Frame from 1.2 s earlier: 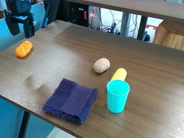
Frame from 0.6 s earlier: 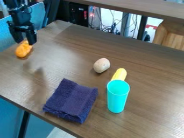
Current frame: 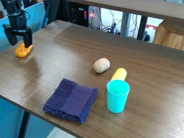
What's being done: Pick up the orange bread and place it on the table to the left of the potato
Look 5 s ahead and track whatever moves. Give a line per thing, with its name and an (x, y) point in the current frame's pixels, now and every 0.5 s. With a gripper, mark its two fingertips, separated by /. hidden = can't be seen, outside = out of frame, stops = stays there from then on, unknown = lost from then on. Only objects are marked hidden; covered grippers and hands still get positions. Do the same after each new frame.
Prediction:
orange braided bread: (24, 49) (26, 49) (27, 49) (39, 51) (51, 52) (60, 56) (69, 62) (73, 65) (77, 67) (78, 68) (78, 68)
black robot gripper: (14, 44)/(28, 47) (20, 47)/(34, 50) (23, 49)/(35, 51) (35, 50)/(47, 53) (48, 52)/(59, 55) (58, 56)/(69, 60) (66, 62)/(78, 65) (69, 64)/(82, 69) (62, 56)/(75, 59) (35, 47)/(48, 50) (25, 62)/(37, 68)

